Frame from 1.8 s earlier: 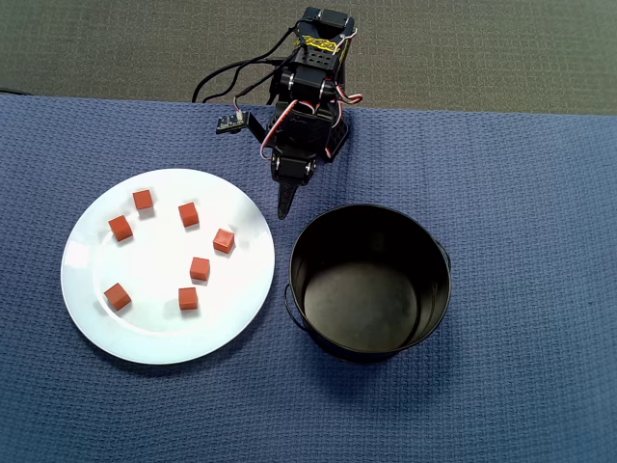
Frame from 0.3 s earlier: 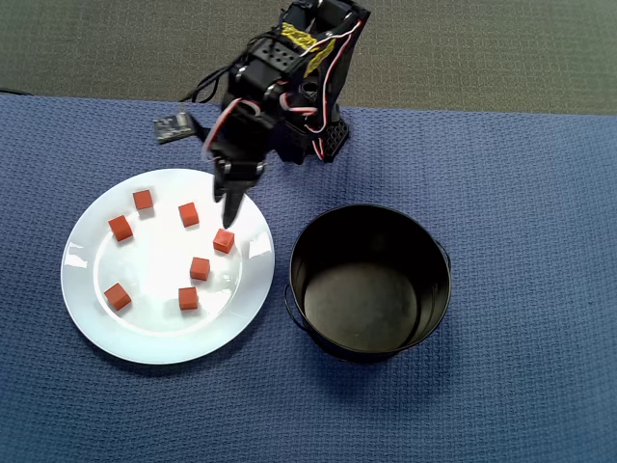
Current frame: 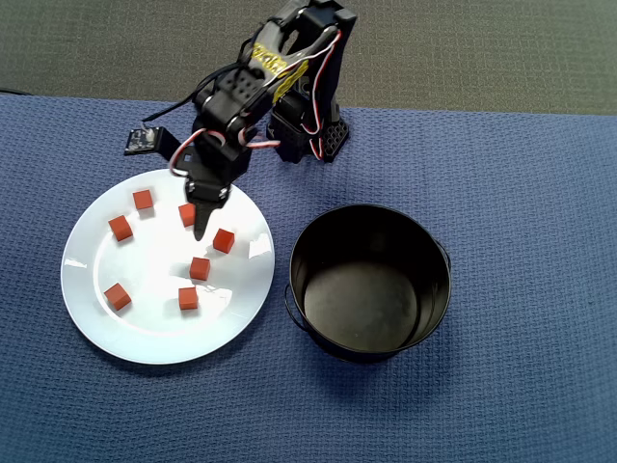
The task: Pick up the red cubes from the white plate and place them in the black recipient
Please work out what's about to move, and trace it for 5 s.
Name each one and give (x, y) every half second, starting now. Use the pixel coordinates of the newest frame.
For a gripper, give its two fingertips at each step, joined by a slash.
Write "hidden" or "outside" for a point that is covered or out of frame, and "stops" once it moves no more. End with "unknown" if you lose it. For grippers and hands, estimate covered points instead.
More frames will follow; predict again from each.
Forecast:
red cube: (224, 240) (224, 240) (225, 241) (223, 237) (254, 234) (331, 231) (348, 294) stops
gripper: (204, 216)/(201, 231) (216, 219)/(207, 231) (231, 225)/(220, 247) (231, 230)/(227, 236) (222, 217)/(220, 220) (329, 223)/(330, 226) (347, 246)/(360, 283) (229, 242)/(224, 285) (204, 245)/(201, 273) (207, 252)/(205, 280) (199, 255)/(199, 259)

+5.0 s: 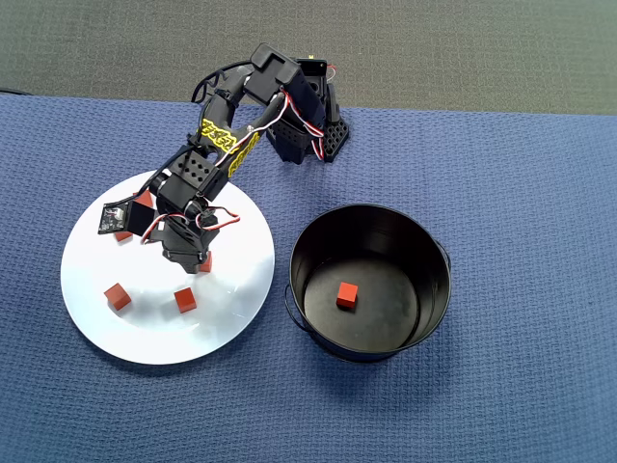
red cube: (347, 295) (347, 295) (331, 300) (314, 308) stops
red cube: (202, 261) (230, 230) (314, 249) (406, 294) stops
gripper: (199, 255)/(199, 259) (195, 223)/(194, 226) (341, 238)/(342, 241) (308, 244)/(326, 283) (192, 260)/(182, 300) (184, 278)/(186, 316) (181, 289)/(193, 325) (176, 293)/(184, 321) (174, 295)/(174, 295) (179, 281)/(187, 314) (179, 276)/(186, 307)

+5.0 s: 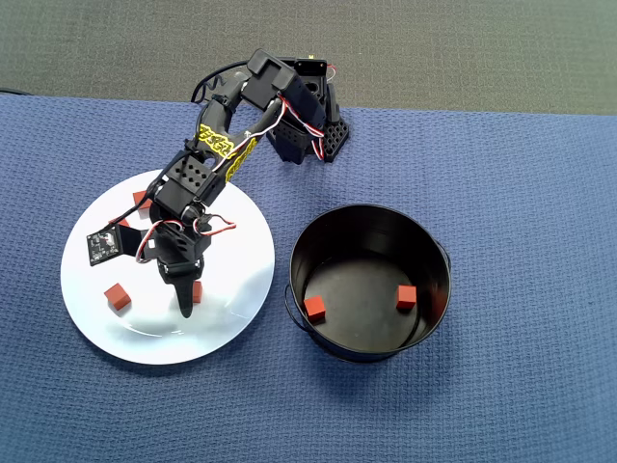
red cube: (192, 292) (192, 292) (192, 292) (192, 292) (193, 290) (184, 283) (262, 254) (334, 262) (364, 274) stops
gripper: (179, 276)/(186, 307) (190, 283)/(193, 306) (201, 285)/(205, 307) (197, 282)/(199, 304) (196, 283)/(197, 290) (187, 279)/(188, 282) (230, 232)/(230, 235) (340, 251)/(348, 264) (230, 247)/(235, 288) (135, 244)/(144, 284) (105, 265)/(127, 299)

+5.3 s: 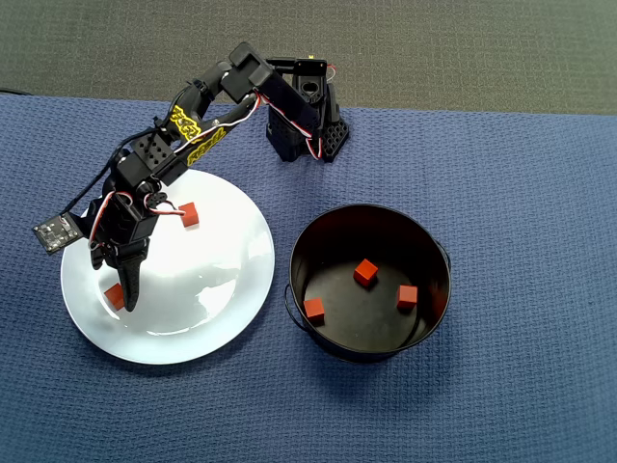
red cube: (365, 272) (365, 272) (365, 272) (365, 272) (365, 272) (385, 275) (390, 277) stops
red cube: (118, 296) (118, 296) (117, 289) (144, 256) (280, 240) (330, 314) (339, 335) stops
gripper: (95, 274)/(119, 308) (108, 291)/(132, 320) (110, 296)/(113, 300) (120, 249)/(121, 252) (270, 228)/(271, 231) (342, 240)/(365, 269) (179, 223)/(203, 259) (149, 243)/(179, 275) (164, 234)/(195, 265) (149, 211)/(175, 244) (154, 210)/(176, 241)

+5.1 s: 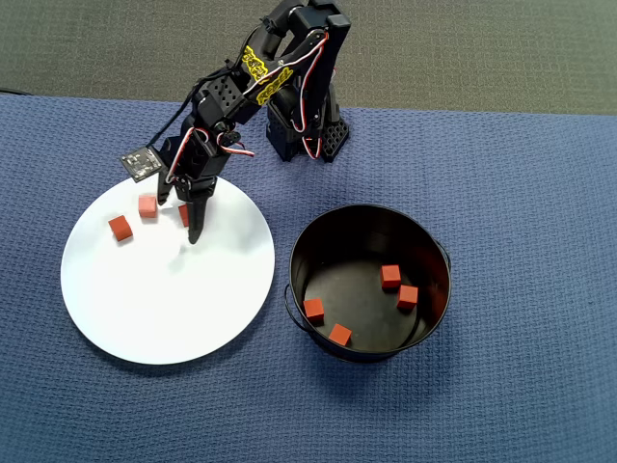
red cube: (189, 214) (189, 214) (187, 212) (184, 208) (172, 206) (249, 232) (327, 258) (373, 274) stops
gripper: (160, 209)/(181, 240) (169, 210)/(188, 236) (171, 209)/(179, 220) (175, 211)/(177, 214) (162, 211)/(163, 214) (298, 259)/(299, 262) (279, 248)/(312, 284) (117, 204)/(141, 243) (111, 208)/(134, 244) (130, 209)/(153, 243) (132, 202)/(152, 234)

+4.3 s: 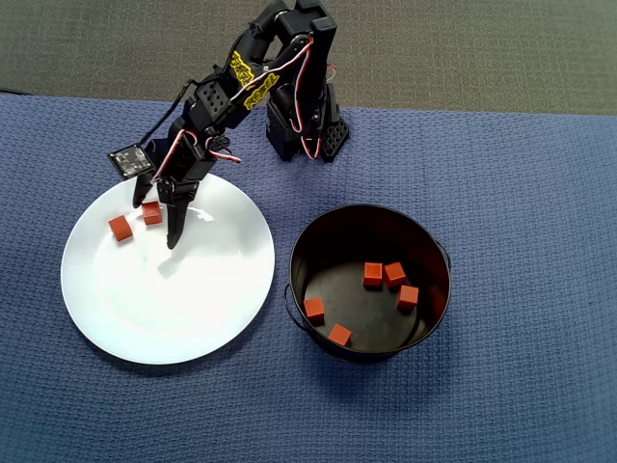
red cube: (151, 213) (151, 213) (151, 213) (151, 213) (151, 210) (142, 199) (229, 226) (331, 281) (389, 314) (384, 313) (384, 313)
gripper: (133, 212)/(156, 246) (132, 203)/(153, 237) (134, 203)/(150, 233) (143, 211)/(156, 237) (143, 213)/(145, 216) (137, 203)/(137, 206) (231, 232)/(232, 234) (361, 257)/(371, 270) (183, 234)/(202, 261) (113, 209)/(132, 237) (104, 205)/(120, 233)

